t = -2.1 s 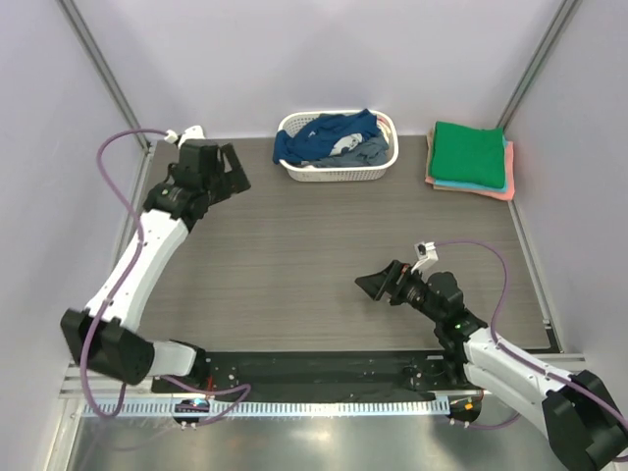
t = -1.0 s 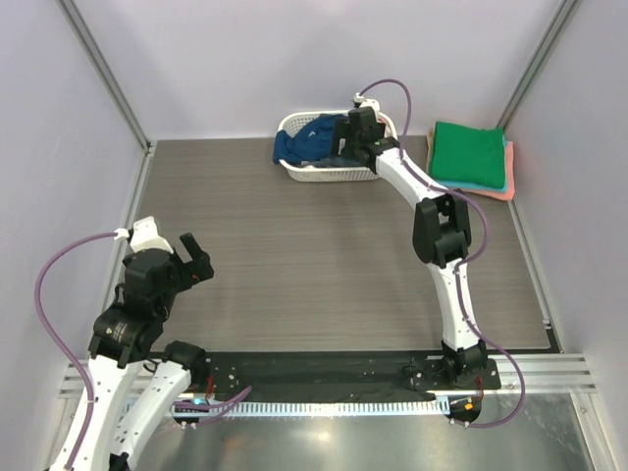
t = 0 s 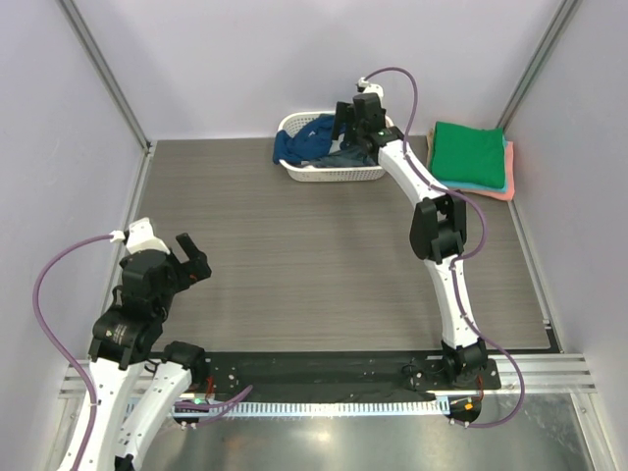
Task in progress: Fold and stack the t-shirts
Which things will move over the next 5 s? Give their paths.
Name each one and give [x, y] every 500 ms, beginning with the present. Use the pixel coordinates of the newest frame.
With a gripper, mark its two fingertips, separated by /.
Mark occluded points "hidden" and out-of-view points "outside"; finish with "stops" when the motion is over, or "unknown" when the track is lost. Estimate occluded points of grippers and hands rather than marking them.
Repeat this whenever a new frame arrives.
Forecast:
dark blue t-shirt: [324, 135] [323, 135] [333, 169] [369, 277] [372, 287] stops
white laundry basket with clothes: [338, 146] [338, 146] [338, 146] [338, 146] [338, 146] [338, 146] [303, 161] [205, 201] [160, 200] [156, 183] [154, 175]
robot's left gripper: [168, 268]/[204, 253] [166, 268]/[202, 253] [166, 267]/[201, 252] [169, 266]/[204, 251] [219, 218]/[251, 207] [265, 154]/[293, 145] [282, 159]/[284, 158] [192, 248]/[192, 246] [158, 235]/[158, 232] [156, 213]/[153, 182] [183, 234]/[197, 210]
robot's right gripper: [335, 132]/[362, 135] [346, 131]/[347, 131] [326, 118]/[327, 118] [383, 178]/[413, 187] [392, 230]/[419, 242] [373, 262]/[392, 268] [371, 258]/[389, 263] [372, 257]/[389, 262] [371, 258]/[389, 263] [371, 259]/[389, 265] [381, 227]/[403, 235]

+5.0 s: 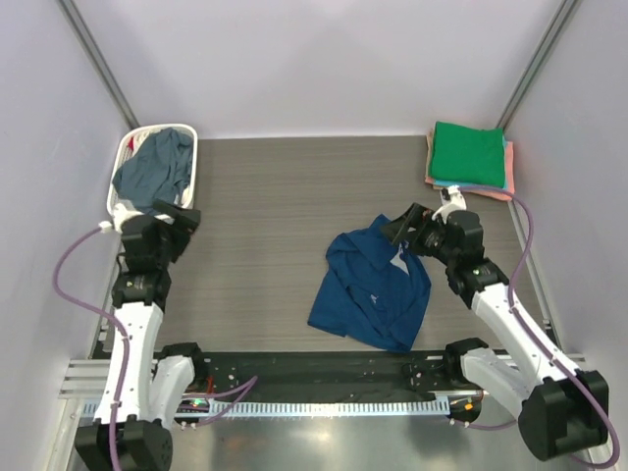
dark blue t-shirt: [372, 287] [372, 287] [373, 287] [360, 234] [335, 171] [347, 268] stops
robot's left gripper: [183, 234]/[197, 210] [254, 277]/[276, 265] [312, 303]/[330, 295] [325, 272]/[325, 272] [234, 174]/[239, 172] [212, 280]/[244, 269] [241, 286]/[266, 276] [257, 241]/[272, 234] [278, 204]/[293, 198] [291, 203]/[300, 199] [298, 206]/[298, 206]
robot's right gripper: [381, 227]/[403, 235] [352, 276]/[379, 278] [343, 280]/[362, 279] [348, 232]/[348, 232] [433, 173]/[450, 178] [418, 242]/[451, 254] [371, 302]/[400, 307] [370, 278]/[402, 284] [381, 256]/[412, 266] [394, 217]/[422, 232] [383, 189]/[408, 201]

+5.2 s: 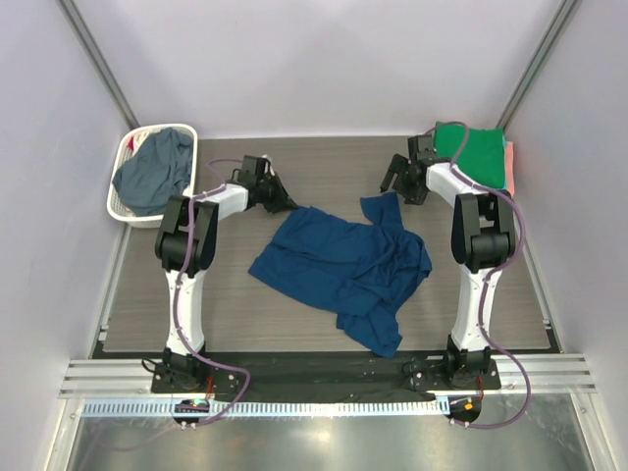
dark blue t-shirt: [347, 268] [347, 268] [349, 246] [353, 239] [352, 245] [349, 247] [349, 247] [349, 247] [344, 214] [354, 238] [350, 254]
robot's left gripper: [296, 206]/[296, 206] [294, 206]/[294, 206] [266, 182]/[266, 182] [238, 168]/[252, 160] [282, 201]/[294, 196] [313, 191]/[329, 190] [317, 196]/[330, 197] [313, 198]/[313, 198] [247, 143]/[247, 143] [136, 186]/[136, 186] [201, 130]/[201, 130]
robot's right gripper: [382, 191]/[405, 201] [391, 198]/[391, 198] [401, 148]/[401, 148] [424, 133]/[424, 133] [420, 200]/[420, 200] [414, 206]/[414, 206] [411, 207]/[411, 207] [409, 208]/[409, 208] [444, 163]/[444, 163] [573, 186]/[573, 186] [438, 80]/[438, 80]

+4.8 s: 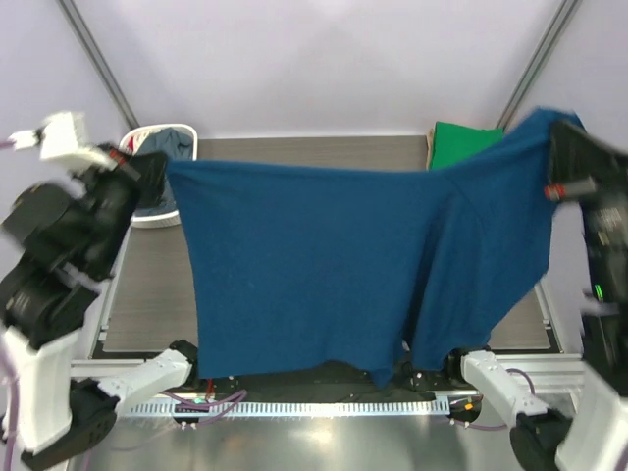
dark blue t-shirt: [359, 253] [340, 256] [332, 257] [332, 257] [328, 236] [324, 229] stops
robot's left gripper: [168, 148]/[168, 148] [204, 159]/[223, 154] [225, 205]/[249, 198] [231, 232]/[252, 224] [230, 202]/[249, 194] [216, 196]/[237, 186] [196, 277]/[215, 262] [201, 291]/[214, 278] [207, 285]/[211, 280] [209, 278]/[209, 278] [209, 278]/[209, 278]
robot's right gripper: [555, 115]/[555, 115] [376, 126]/[398, 130] [371, 158]/[397, 163] [361, 199]/[385, 204] [353, 168]/[376, 174] [353, 157]/[376, 164] [362, 196]/[388, 204] [376, 257]/[401, 266] [378, 265]/[404, 275] [385, 290]/[411, 302] [380, 324]/[403, 333]

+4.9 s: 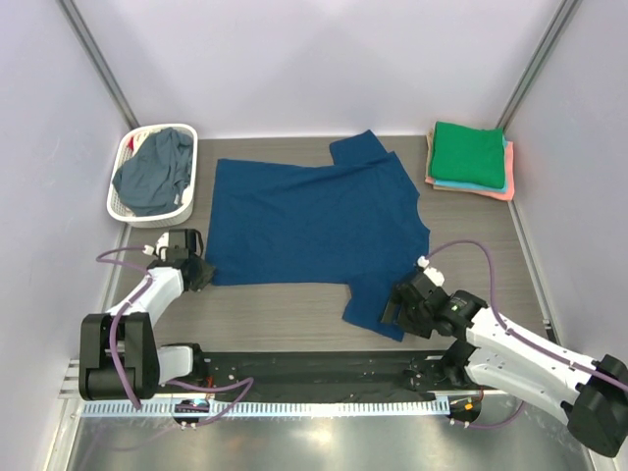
dark blue t-shirt: [324, 229] [323, 228] [322, 224] [320, 213] [319, 205] [319, 201] [318, 200] [318, 200] [318, 199] [318, 199] [321, 178]
robot's left gripper: [209, 278]/[209, 278] [209, 280]/[209, 280] [206, 274]/[206, 274] [203, 247]/[203, 247] [208, 233]/[208, 233] [211, 222]/[211, 222] [201, 218]/[217, 205] [206, 263]/[220, 248] [207, 256]/[219, 241] [214, 241]/[214, 241] [205, 199]/[205, 199]
robot's right gripper: [381, 319]/[404, 329] [391, 331]/[392, 332] [389, 305]/[389, 305] [400, 238]/[400, 238] [398, 189]/[398, 189] [397, 172]/[397, 172] [386, 157]/[410, 166] [403, 237]/[422, 248] [406, 240]/[422, 251] [412, 241]/[416, 244] [423, 189]/[423, 189]

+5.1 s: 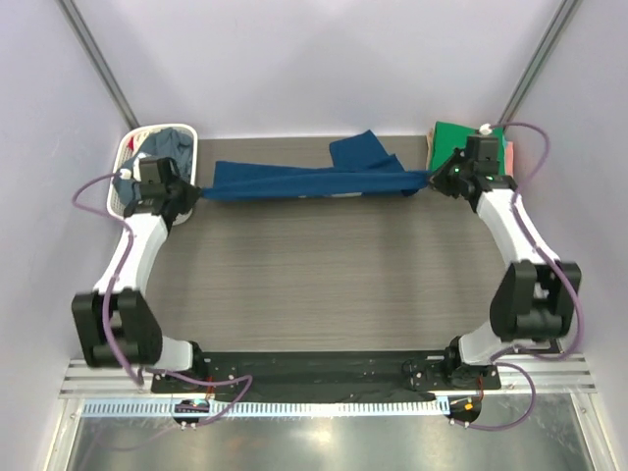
dark blue t-shirt: [322, 175] [325, 235] [325, 239] stops
robot's left gripper: [200, 194]/[200, 194] [209, 277]/[209, 277] [199, 289]/[208, 274] [180, 260]/[200, 239] [189, 265]/[210, 247] [191, 264]/[211, 247] [190, 262]/[209, 245] [209, 208]/[225, 196] [210, 192]/[224, 182] [215, 199]/[223, 194] [220, 198]/[220, 198]
robot's right gripper: [429, 181]/[429, 182] [430, 274]/[430, 274] [426, 270]/[438, 285] [416, 191]/[435, 205] [367, 139]/[388, 143] [356, 154]/[376, 156] [361, 156]/[361, 156] [361, 167]/[361, 167] [359, 161]/[359, 161] [365, 159]/[365, 159] [365, 160]/[365, 160]

